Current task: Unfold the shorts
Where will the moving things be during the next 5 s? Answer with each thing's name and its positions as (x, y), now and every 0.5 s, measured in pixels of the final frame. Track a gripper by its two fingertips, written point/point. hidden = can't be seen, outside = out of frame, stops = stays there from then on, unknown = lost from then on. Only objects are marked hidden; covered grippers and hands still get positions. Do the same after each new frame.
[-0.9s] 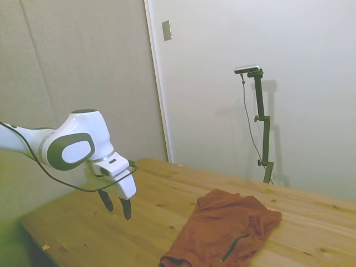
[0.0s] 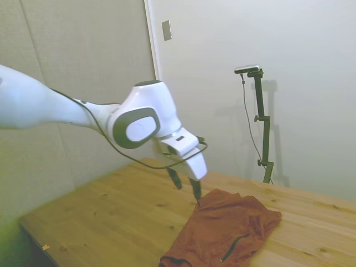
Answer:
rust-brown shorts: (221, 231) (221, 231) (221, 231) (221, 231) (221, 231) (221, 231) (220, 230) (218, 227) (214, 224) stops
gripper: (199, 198)/(182, 188) (255, 212)/(236, 197) (269, 222)/(251, 206) (266, 228)/(249, 212) (261, 228)/(250, 217) (257, 224)/(253, 221) (243, 205)/(243, 205) (200, 177)/(200, 177) (175, 171)/(175, 171) (174, 174)/(173, 174) (177, 164)/(170, 165)

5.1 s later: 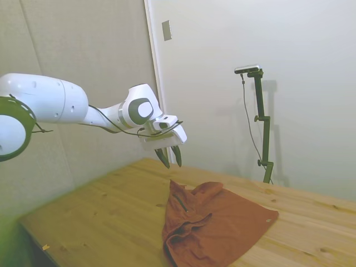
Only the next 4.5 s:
rust-brown shorts: (212, 224) (212, 224) (212, 224) (213, 224) (213, 224) (215, 224) (215, 223) (210, 223) (199, 223) (195, 224)
gripper: (181, 165)/(172, 166) (212, 190)/(191, 188) (212, 207)/(191, 204) (216, 217)/(195, 214) (215, 217)/(198, 214) (209, 215)/(202, 214) (203, 210)/(203, 210) (169, 194)/(169, 194) (131, 203)/(131, 203) (131, 206)/(129, 206)

